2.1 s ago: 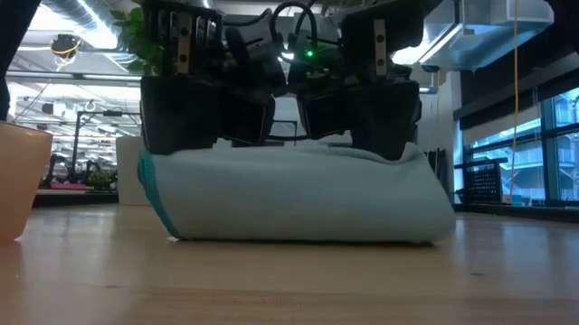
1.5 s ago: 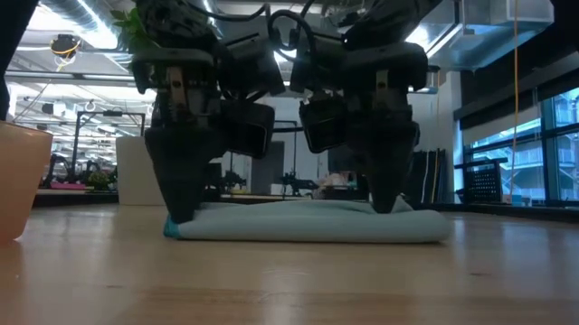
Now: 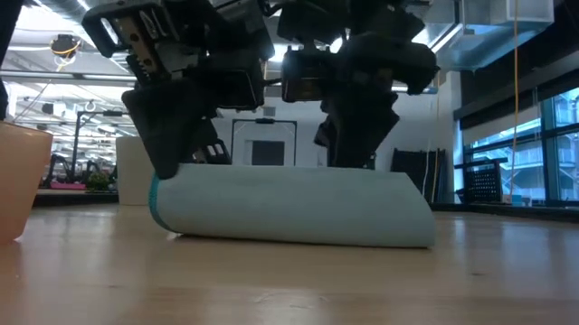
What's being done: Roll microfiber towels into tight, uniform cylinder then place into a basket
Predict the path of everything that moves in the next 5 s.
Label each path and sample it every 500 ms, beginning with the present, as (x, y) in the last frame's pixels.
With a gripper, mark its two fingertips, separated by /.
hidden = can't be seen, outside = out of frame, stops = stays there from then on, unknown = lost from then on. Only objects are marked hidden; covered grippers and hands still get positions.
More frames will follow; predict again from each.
pale microfiber towel with teal edging: (292, 206) (298, 206) (313, 203) (312, 207) (314, 206) (318, 204) (319, 209) stops
robot's left gripper: (175, 176)/(175, 176) (181, 170)/(181, 170) (232, 164)/(232, 163) (228, 200)/(228, 200) (232, 213)/(232, 213) (235, 216)/(235, 216) (236, 216)/(236, 216) (236, 217)/(236, 217) (240, 218)/(238, 212) (249, 146)/(245, 140) (236, 107)/(230, 100)
robot's right gripper: (340, 188)/(334, 194) (355, 223)/(344, 229) (360, 234)/(347, 239) (358, 235)/(345, 240) (351, 224)/(342, 226) (351, 149)/(345, 156) (321, 191)/(316, 196) (341, 219)/(335, 223) stops

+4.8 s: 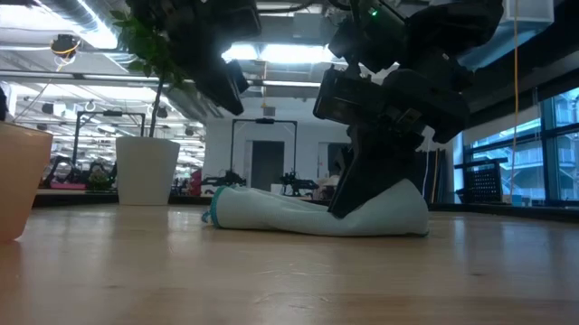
pale microfiber towel with teal edging: (319, 210) (317, 210) (313, 210) (311, 210) (310, 210) (309, 210) (308, 210) (307, 210) (309, 210) (309, 209) (293, 208)
robot's left gripper: (242, 109)/(237, 103) (234, 105)/(227, 98) (234, 105)/(227, 98) (234, 105)/(227, 97) (232, 99)/(224, 90) (246, 150)/(214, 128) (272, 171)/(241, 160) (281, 218)/(250, 218) (284, 224)/(260, 237) (280, 227)/(266, 235) (262, 237)/(258, 239)
robot's right gripper: (340, 220)/(334, 224) (337, 219)/(332, 222) (327, 213)/(323, 216) (326, 212)/(322, 216) (326, 211)/(321, 215) (325, 210)/(320, 214) (325, 209)/(320, 213) (321, 206)/(316, 210) stops

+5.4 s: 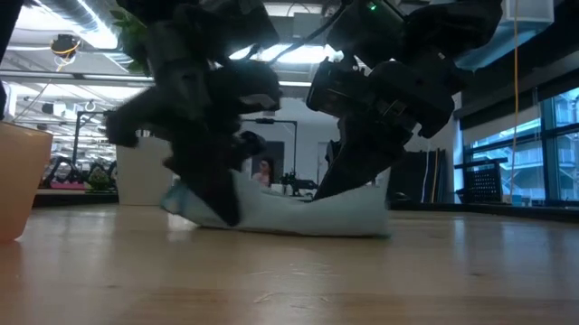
pale microfiber towel with teal edging: (277, 207) (192, 172) (101, 83) hidden hidden hidden hidden hidden hidden hidden hidden
robot's left gripper: (241, 225)/(239, 225) (162, 168)/(159, 168) (74, 81)/(70, 79) outside outside outside outside outside outside outside outside
robot's right gripper: (318, 203)/(314, 208) (311, 191)/(307, 197) (303, 91)/(298, 104) outside/(300, 10) stops

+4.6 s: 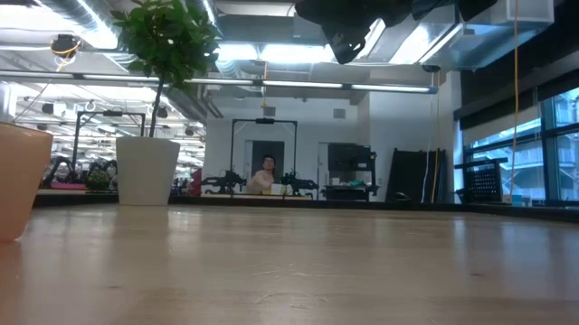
robot's right gripper: outside/(299, 7) outside/(299, 7) outside/(299, 7) outside/(299, 7) outside/(299, 7) outside/(299, 7) outside/(299, 7) outside/(299, 7) outside/(296, 3) outside outside

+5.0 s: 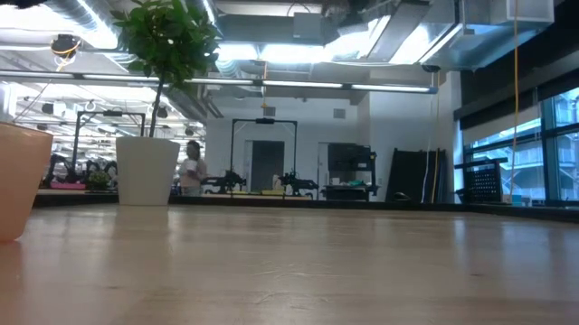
robot's left gripper: outside outside outside outside (118, 4)/(118, 4) (135, 62)/(135, 62) (141, 68)/(141, 68) stops
robot's right gripper: outside outside outside outside outside (494, 19)/(493, 20) (491, 31)/(490, 32) stops

